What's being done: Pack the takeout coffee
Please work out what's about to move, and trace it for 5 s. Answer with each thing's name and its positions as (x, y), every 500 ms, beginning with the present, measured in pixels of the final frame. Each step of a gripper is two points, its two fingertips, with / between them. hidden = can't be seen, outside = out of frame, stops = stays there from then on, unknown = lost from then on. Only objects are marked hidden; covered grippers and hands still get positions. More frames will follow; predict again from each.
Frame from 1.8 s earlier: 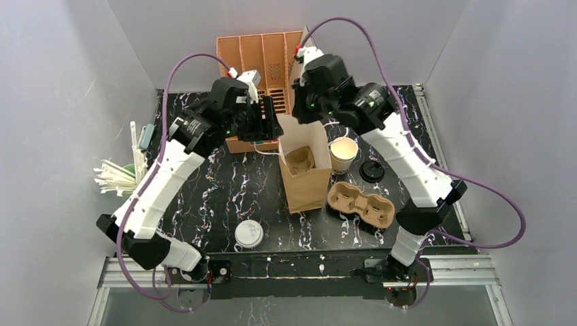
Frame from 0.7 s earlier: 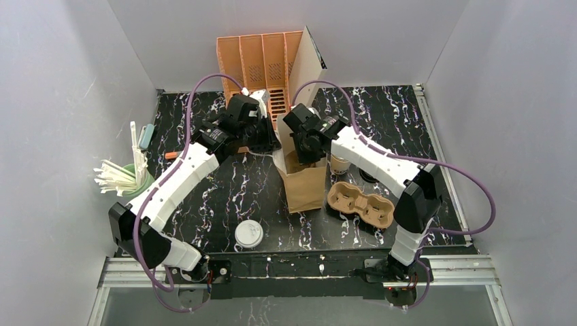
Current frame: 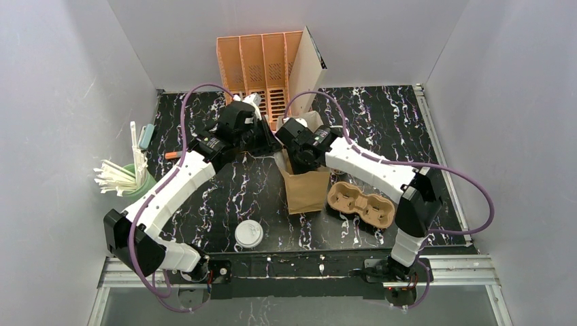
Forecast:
right gripper: (298, 174)/(307, 173) (299, 175)/(308, 174) (298, 175)/(307, 174) (296, 175)/(305, 174) (296, 173)/(305, 172) (298, 172)/(307, 170) (300, 173)/(308, 171) (302, 174)/(310, 173) (303, 173)/(311, 171) (305, 161)/(315, 161) (309, 132)/(318, 143)

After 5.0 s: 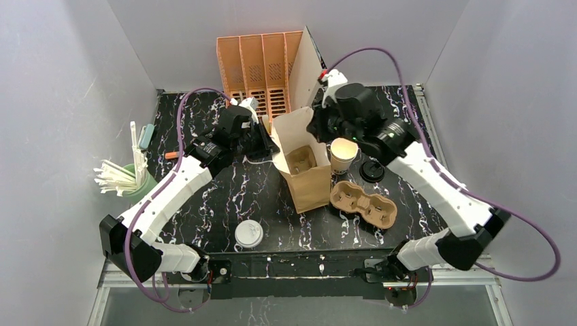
brown paper bag: (302, 161) (303, 163) (303, 163) (303, 163) (303, 163) (303, 164) (302, 166) (302, 168) (302, 161) (302, 155) (286, 162)
cardboard cup carrier: (304, 168) (301, 170) (301, 170) (301, 170) (301, 170) (301, 171) (301, 173) (300, 175) (298, 166) (297, 157) (285, 165)
left gripper: (275, 153)/(278, 149) (271, 138)/(278, 129) (257, 139)/(269, 123) (272, 128)/(280, 114) (275, 110)/(285, 97) (279, 102)/(291, 90) (287, 114)/(300, 101) (290, 125)/(306, 112) (286, 126)/(298, 116) (281, 127)/(290, 120) (266, 138)/(273, 131)
right gripper: (309, 130)/(318, 141) (343, 118)/(352, 139) (351, 145)/(369, 150) (351, 154)/(366, 159) (360, 150)/(374, 157) (366, 147)/(378, 155) (364, 147)/(377, 155) (363, 145)/(376, 153) (363, 143)/(376, 151) (363, 141)/(375, 149) (358, 140)/(371, 147)

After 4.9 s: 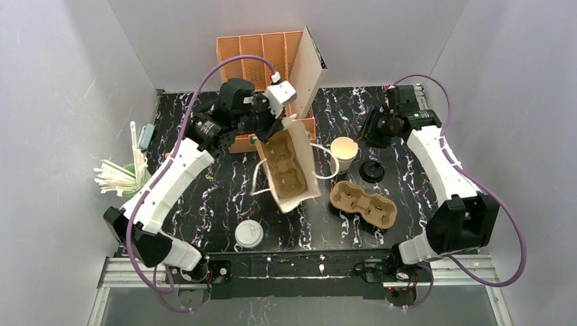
brown paper bag: (288, 164) (276, 149) (240, 159) (225, 153) (216, 149) stops
white paper cup: (343, 156) (343, 156) (343, 156) (343, 156) (342, 156) (340, 156) (338, 156) (336, 156) (334, 156) stops
black paper cup: (343, 152) (343, 152) (343, 152) (343, 152) (343, 152) (341, 152) (339, 152) (337, 152) (335, 152) stops
left gripper: (269, 139)/(276, 132) (248, 130)/(253, 122) (213, 146)/(217, 138) (202, 141)/(206, 134) (199, 138)/(203, 132) (207, 138)/(212, 132) (216, 138)/(221, 132) (224, 138)/(229, 133) (233, 138)/(238, 133) (241, 138)/(246, 133) (250, 138)/(255, 134)
right gripper: (359, 140)/(371, 147) (351, 141)/(364, 146) (348, 139)/(361, 143) (349, 142)/(361, 146) (348, 145)/(361, 149) (345, 148)/(358, 151) (343, 150)/(356, 152) (340, 153)/(353, 153) (338, 155)/(351, 155) (335, 158)/(348, 156) (333, 160)/(346, 158)

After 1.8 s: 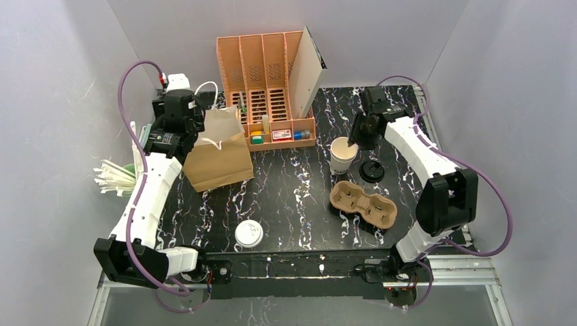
white paper cup: (343, 156) (341, 156) (339, 156) (337, 156) (335, 156) (333, 156) (331, 157) (329, 157) (327, 157) stops
black paper cup: (343, 152) (341, 152) (339, 152) (337, 152) (335, 152) (333, 152) (331, 151) (329, 151) (327, 151) stops
left gripper: (196, 138)/(200, 131) (204, 138)/(209, 132) (213, 138)/(217, 132) (221, 138)/(226, 132) (230, 138)/(235, 133) (238, 138)/(243, 133) (247, 138)/(252, 133) (255, 138)/(260, 134) (264, 138)/(269, 134) (272, 138)/(278, 134) (281, 138)/(286, 135)
right gripper: (349, 144)/(362, 149) (346, 147)/(359, 150) (344, 149)/(357, 151) (341, 152)/(354, 153) (339, 154)/(352, 154) (336, 157)/(349, 156) (334, 159)/(347, 157) (331, 162)/(344, 159) (329, 164)/(342, 160) (326, 167)/(340, 162) (324, 169)/(337, 163)

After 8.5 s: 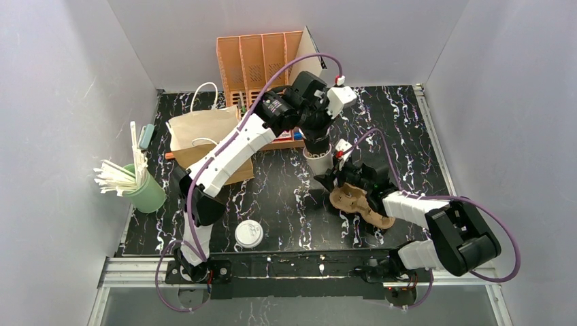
white paper cup: (318, 161) (319, 162) (324, 156) (325, 153) (324, 153) (323, 154) (322, 153) (322, 150) (322, 148) (320, 154) (320, 160)
black paper cup: (316, 142) (304, 124) (286, 152) (280, 168) stops
left gripper: (312, 142)/(321, 140) (299, 125)/(308, 123) (282, 152)/(291, 150) (286, 161)/(296, 157) (298, 149)/(309, 143) (300, 138)/(312, 135) (302, 133)/(314, 131) (304, 136)/(313, 133) (306, 138)/(312, 136) (306, 147)/(312, 144) (307, 155)/(313, 151)
right gripper: (316, 178)/(330, 169) (316, 182)/(331, 172) (320, 176)/(334, 167) (321, 173)/(336, 164) (319, 172)/(335, 164) (318, 173)/(333, 164) (317, 173)/(333, 164) (317, 171)/(332, 162) (316, 169)/(332, 160) (338, 169)/(353, 169) (355, 161)/(381, 167)

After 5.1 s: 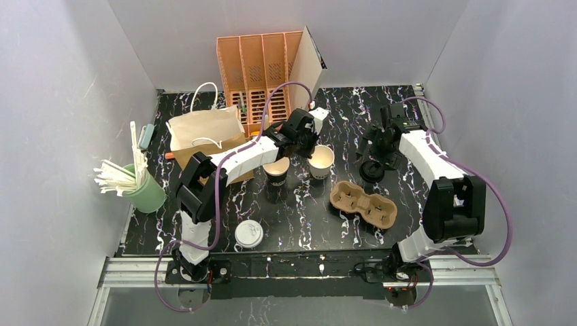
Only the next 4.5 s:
black cup lid: (371, 170) (371, 170) (371, 170) (371, 170) (365, 159) (341, 148) (325, 149) (323, 153) stops
left gripper: (307, 158)/(313, 153) (311, 156)/(320, 148) (304, 148)/(314, 141) (290, 147)/(300, 142) (289, 145)/(301, 142) (290, 139)/(303, 138) (292, 140)/(304, 138) (293, 140)/(305, 139) stops
right gripper: (360, 159)/(389, 166) (361, 160)/(390, 171) (362, 163)/(385, 173) (361, 163)/(382, 173) (357, 152)/(376, 164) (335, 139)/(351, 150) (318, 141)/(337, 148) (315, 144)/(335, 150) (312, 142)/(336, 149) (321, 140)/(341, 146)

